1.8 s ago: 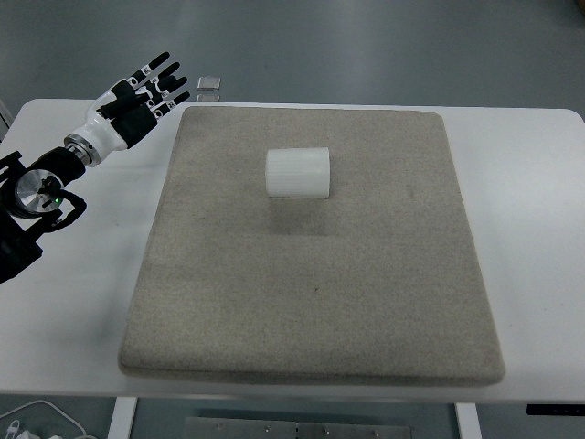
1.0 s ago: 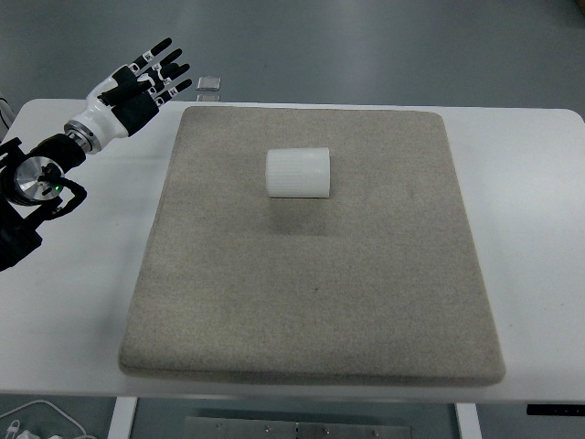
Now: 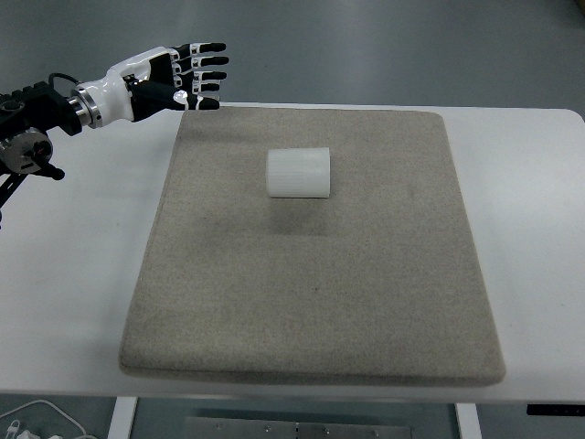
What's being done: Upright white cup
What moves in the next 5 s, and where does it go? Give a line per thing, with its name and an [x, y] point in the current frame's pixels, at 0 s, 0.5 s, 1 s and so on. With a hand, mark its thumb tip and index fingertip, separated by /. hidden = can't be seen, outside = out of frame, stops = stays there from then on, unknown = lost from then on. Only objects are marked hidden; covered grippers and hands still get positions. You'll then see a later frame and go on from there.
white cup: [298, 173] [298, 173] [298, 173] [298, 173] [298, 173] [297, 173] [298, 175] [295, 175] [302, 161] [319, 143] [318, 140]
black and white robot hand: [218, 105]/[225, 47] [244, 144]/[267, 79] [252, 165]/[282, 104] [275, 182]/[308, 124] [288, 192]/[321, 135] [296, 200]/[327, 143] [303, 203]/[333, 148] [304, 199]/[332, 148] [312, 186]/[337, 134] [326, 165]/[345, 105] [318, 160]/[331, 95]

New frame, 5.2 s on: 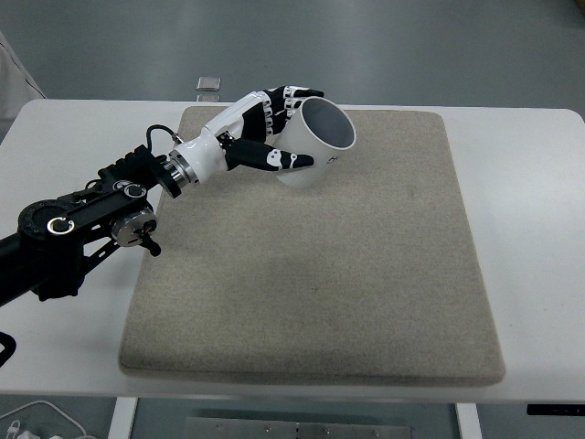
white cup: [314, 142] [288, 173] [268, 184] [273, 179] [276, 175] [274, 174] [272, 176] [264, 189] [260, 197] stops
black and white robot hand: [313, 161]/[324, 94] [284, 189]/[292, 126] [265, 196]/[271, 138] [270, 192]/[275, 134] [273, 187]/[277, 129] [271, 186]/[275, 129] [270, 189]/[272, 127] [269, 196]/[272, 131] [262, 187]/[266, 122] [229, 140]/[230, 73] [212, 116]/[208, 49]

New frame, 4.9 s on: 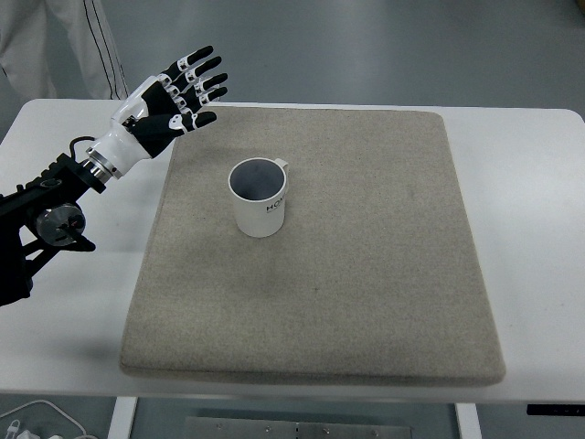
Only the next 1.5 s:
black and white robot hand: [216, 116]/[212, 48] [204, 114]/[196, 54] [210, 104]/[199, 63] [207, 111]/[205, 77]

